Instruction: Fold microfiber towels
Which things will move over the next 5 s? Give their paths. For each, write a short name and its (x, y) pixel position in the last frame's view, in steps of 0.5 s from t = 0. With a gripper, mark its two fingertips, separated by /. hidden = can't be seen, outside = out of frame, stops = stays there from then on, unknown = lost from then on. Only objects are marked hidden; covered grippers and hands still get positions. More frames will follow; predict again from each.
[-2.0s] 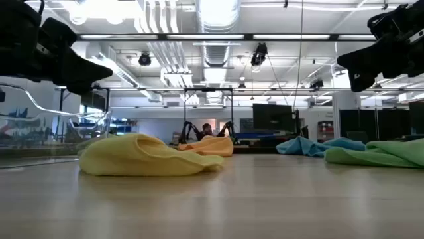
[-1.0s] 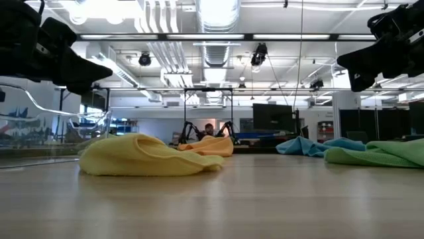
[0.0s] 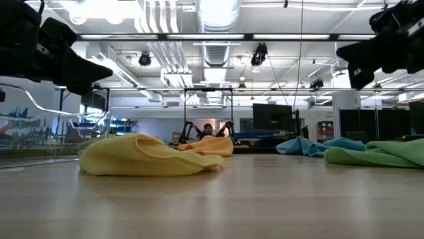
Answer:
yellow microfiber towel: (146, 157) (146, 157) (146, 157) (146, 157) (146, 157) (146, 157) (145, 157) (145, 157) (145, 158) (161, 146) (239, 135)
robot's left gripper: (112, 83)/(112, 82) (112, 83)/(111, 82) (112, 80)/(112, 79) (112, 80)/(112, 80) (110, 85)/(109, 85) (116, 68)/(115, 68) (125, 51)/(125, 50) (148, 56)/(148, 56) (150, 67)/(150, 67) (151, 64)/(151, 64) (175, 78)/(174, 77)
robot's right gripper: (337, 52)/(337, 52) (328, 36)/(328, 36) (238, 49)/(238, 49) (137, 125)/(147, 127) (143, 122)/(151, 126) (143, 146)/(151, 150) (156, 90)/(156, 90) (157, 103)/(161, 105) (141, 142)/(149, 148) (139, 121)/(139, 121) (289, 86)/(289, 86)

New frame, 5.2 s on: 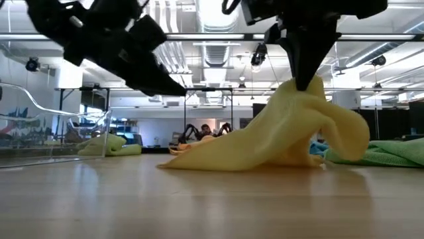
yellow microfiber towel: (284, 133) (285, 131) (276, 122) (254, 121) (214, 132) (197, 128) (193, 135) (192, 136) (190, 135) (186, 126) (179, 104)
robot's left gripper: (188, 94)/(186, 93) (211, 136)/(206, 141) (219, 158)/(218, 159) (195, 47)/(195, 47) (181, 88)/(181, 88) (173, 66)/(173, 66) (169, 70)/(169, 70) (170, 70)/(170, 70) (169, 69)/(169, 69) (150, 56)/(150, 56) outside
robot's right gripper: (302, 88)/(302, 88) (303, 85)/(303, 85) (299, 85)/(299, 85) (305, 60)/(300, 62) (272, 105)/(267, 105) (260, 124)/(251, 132) (246, 105)/(241, 113) (241, 179)/(219, 164) (225, 202)/(209, 175) (222, 187)/(221, 187) outside

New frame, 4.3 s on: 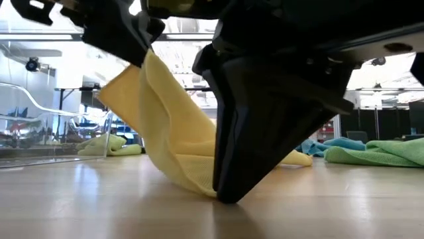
yellow microfiber towel: (188, 135) (182, 113) (175, 91) (169, 70) (222, 115) (216, 93) (213, 82) (217, 112) (222, 141) (225, 145) (232, 147)
robot's left gripper: (156, 68)/(156, 68) (141, 0)/(141, 0) outside outside (177, 72)/(177, 72) (172, 28)/(172, 28) outside (182, 94)/(182, 94) (182, 112)/(182, 112) (181, 126)/(181, 126) (197, 135)/(197, 135)
robot's right gripper: (228, 203)/(226, 199) (233, 66)/(233, 66) outside outside (284, 63)/(284, 63) (285, 21)/(285, 21) outside (280, 98)/(280, 98) (286, 109)/(286, 109) (316, 125)/(316, 125) (307, 111)/(307, 111)

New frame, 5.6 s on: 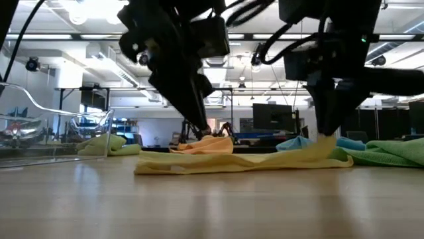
yellow microfiber towel: (244, 161) (242, 162) (245, 164) (244, 164) (221, 166) (198, 165) (202, 162) (222, 152) (242, 141) (250, 139) (246, 147)
robot's left gripper: (203, 127)/(199, 124) (196, 132)/(193, 132) (167, 165)/(161, 164) (200, 134)/(195, 134) (169, 153)/(160, 148) (185, 130)/(178, 127) (174, 165)/(165, 166) (167, 108)/(160, 102) (150, 112)/(147, 103) (154, 111)/(151, 102) (158, 108)/(156, 99)
robot's right gripper: (327, 134)/(322, 132) (294, 133)/(286, 127) (328, 165)/(312, 159) (302, 113)/(297, 111) (291, 165)/(283, 159) (255, 134)/(258, 132) (252, 162)/(258, 160) (259, 155)/(260, 155) (255, 99)/(255, 99) (257, 132)/(257, 132) (245, 138)/(245, 137)

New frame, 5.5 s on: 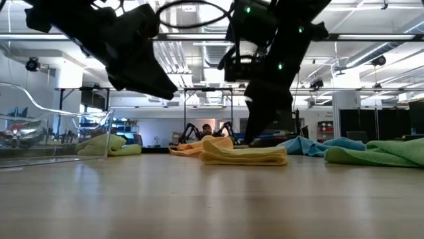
yellow microfiber towel: (242, 155) (242, 155) (242, 155) (243, 154) (247, 155) (250, 157) (258, 159) (270, 161) stops
robot's left gripper: (173, 96)/(177, 91) (171, 111)/(175, 108) (172, 125)/(176, 123) (173, 123)/(177, 122) (173, 123)/(177, 122) (175, 122)/(178, 121) (208, 120)/(213, 119) (223, 160)/(221, 161) (211, 95)/(211, 90) (160, 79)/(158, 72) (202, 118)/(207, 113)
robot's right gripper: (247, 145)/(248, 144) (247, 148)/(247, 146) (248, 163)/(248, 159) (246, 152)/(246, 152) (247, 144)/(247, 144) (266, 152)/(262, 152) (271, 144)/(268, 139) (308, 160)/(297, 153) (261, 121)/(256, 119) (257, 148)/(248, 145) (280, 117)/(273, 117)

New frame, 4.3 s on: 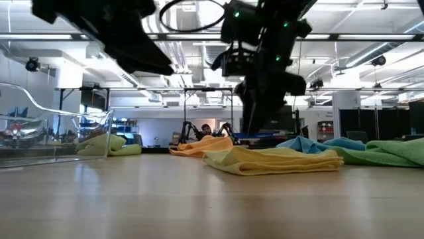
yellow microfiber towel: (272, 161) (272, 161) (272, 161) (272, 161) (275, 162) (199, 146) (89, 126) (51, 135) (28, 141) (28, 146) (28, 150)
robot's left gripper: (172, 72)/(170, 65) (176, 105)/(178, 99) (221, 142)/(228, 136) (236, 158)/(246, 155) (246, 169)/(248, 169) (197, 130)/(197, 130) (97, 98)/(97, 98) (37, 113)/(37, 113) (22, 125)/(22, 125) (23, 111)/(33, 118) (44, 119)/(53, 124)
robot's right gripper: (250, 135)/(243, 133) (277, 120)/(268, 120) (282, 132)/(275, 130) (293, 119)/(285, 119) (292, 109)/(286, 109) (292, 110)/(286, 109) (290, 110)/(285, 109) (290, 110)/(285, 110) (289, 110)/(284, 109) (289, 110)/(285, 110) (294, 90)/(290, 92)

